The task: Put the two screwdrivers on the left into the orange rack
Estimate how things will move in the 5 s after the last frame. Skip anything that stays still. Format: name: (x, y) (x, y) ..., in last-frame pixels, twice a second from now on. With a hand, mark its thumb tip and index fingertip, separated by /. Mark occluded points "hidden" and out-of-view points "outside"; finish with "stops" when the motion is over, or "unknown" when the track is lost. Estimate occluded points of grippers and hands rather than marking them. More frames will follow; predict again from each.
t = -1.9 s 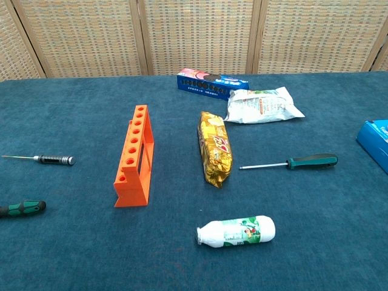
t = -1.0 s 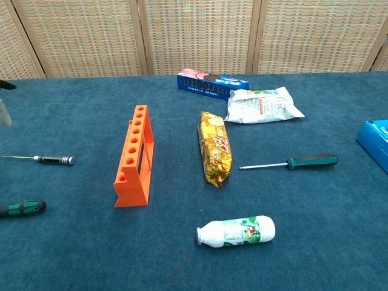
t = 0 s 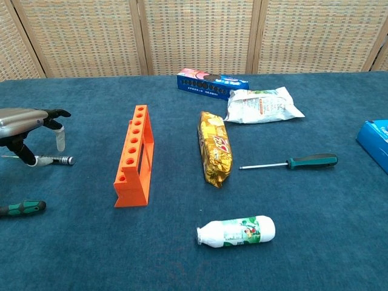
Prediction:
black and silver screwdriver: (50, 159) (50, 159) (51, 158) (55, 122) (65, 59) (103, 63) (116, 78) (119, 93) (122, 111) (124, 127) (126, 138)
left robot hand: (52, 160)/(61, 150) (59, 163)/(67, 155) (62, 162)/(69, 154) (61, 121)/(67, 112) (60, 50)/(69, 37) (93, 46)/(105, 36) (108, 61)/(119, 52) (113, 76)/(123, 67) (116, 94)/(125, 84) (119, 110)/(128, 101) (122, 124)/(129, 114)

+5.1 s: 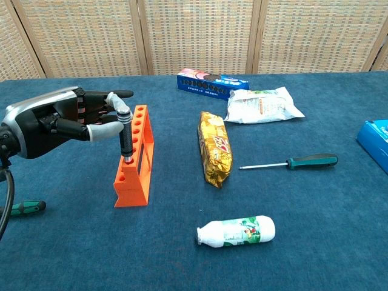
left robot hand: (122, 126)/(129, 116) (125, 127)/(132, 116) (127, 134)/(133, 121) (101, 125)/(125, 59) (111, 115)/(151, 32) (118, 88)/(165, 59) (105, 52)/(149, 97) (101, 63)/(142, 107) (99, 70)/(136, 114) (93, 75)/(126, 121) (71, 94)/(105, 117)

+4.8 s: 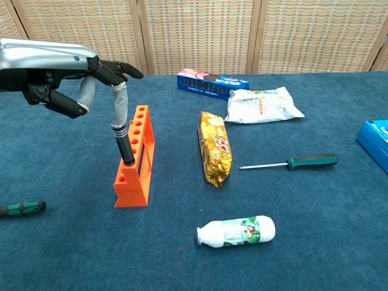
green and black screwdriver: (19, 209) (19, 209) (19, 209) (19, 209) (19, 209) (19, 209) (19, 210) (18, 208) (24, 158) (66, 53) (108, 29)
left robot hand: (90, 78)/(119, 126) (43, 119)/(83, 105) (9, 161)/(41, 121) (1, 193)/(14, 171) (9, 209)/(24, 185) (17, 215)/(30, 194) (22, 219)/(31, 202) (24, 216)/(30, 200) (30, 159)/(36, 142) (69, 41)/(72, 25) (111, 13)/(112, 0)

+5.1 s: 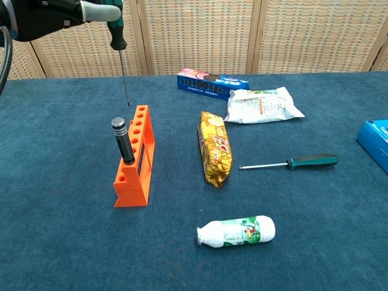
green and black screwdriver: (116, 29) (127, 39) (130, 46) (126, 47) (118, 48) (120, 50) (127, 50) (128, 65) (129, 88) (129, 104) (128, 107)
left robot hand: (119, 13)/(119, 0) (131, 28)/(129, 13) (134, 36)/(131, 20) (130, 37)/(127, 21) (122, 38)/(119, 22) (125, 40)/(121, 24) (131, 40)/(128, 25) (132, 56)/(129, 42) (131, 82)/(131, 70) (131, 99)/(132, 88) (129, 104)/(131, 93)

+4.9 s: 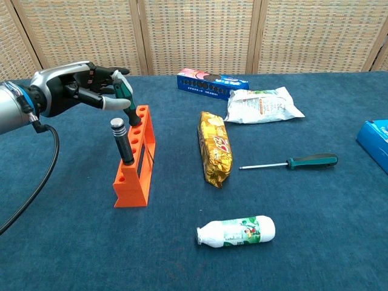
green and black screwdriver: (129, 107) (128, 108) (121, 109) (119, 112) (119, 112) (119, 112) (119, 112) (121, 111) (124, 109) (132, 108) (135, 108)
left robot hand: (129, 104)/(131, 93) (129, 107)/(131, 95) (119, 92)/(135, 84) (112, 92)/(125, 52) (44, 32)/(67, 51) (33, 45)/(53, 83) (64, 78)/(79, 110) (85, 82)/(100, 112) (95, 79)/(111, 109) (102, 75)/(117, 107) (98, 71)/(114, 103)

